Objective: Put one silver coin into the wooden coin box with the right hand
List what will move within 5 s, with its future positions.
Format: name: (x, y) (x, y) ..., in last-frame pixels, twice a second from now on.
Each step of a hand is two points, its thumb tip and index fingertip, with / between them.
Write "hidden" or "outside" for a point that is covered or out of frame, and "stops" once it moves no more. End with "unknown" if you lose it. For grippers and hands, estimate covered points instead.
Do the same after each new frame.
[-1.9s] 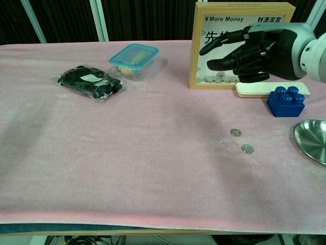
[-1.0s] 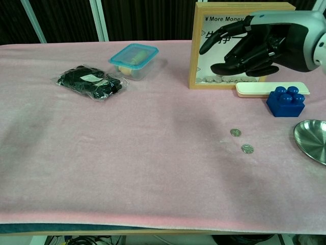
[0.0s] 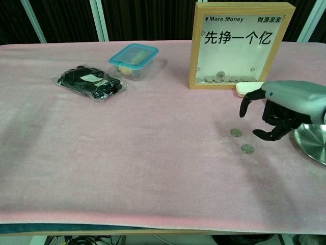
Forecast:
black and silver robot hand: (253, 132)/(241, 116) (243, 137)/(236, 125) (239, 135)/(233, 124) (238, 137)/(232, 127) (238, 138)/(232, 131) (238, 139)/(233, 133) (237, 138)/(233, 132) (234, 136)/(232, 132) (235, 132)/(234, 129) (237, 131)/(237, 128) (238, 130)/(238, 127)

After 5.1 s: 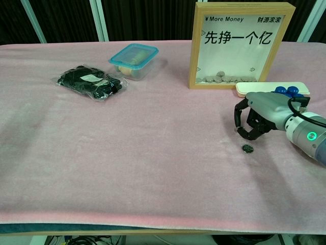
silver coin: (239, 129) (240, 129) (239, 111) (245, 43) hidden hidden hidden hidden hidden (246, 1) (248, 3)
black and silver robot hand: (238, 130)/(238, 127) (238, 129)/(238, 127) (237, 111)/(237, 108) (244, 41)/(244, 37) outside outside outside outside outside (248, 0)/(245, 0) (248, 1)/(246, 0)

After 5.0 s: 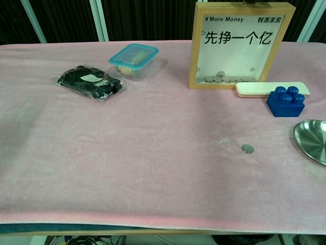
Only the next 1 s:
silver coin: (248, 3) (229, 66) (225, 79)
black and silver robot hand: (248, 1)/(246, 0) outside (294, 8)/(288, 0)

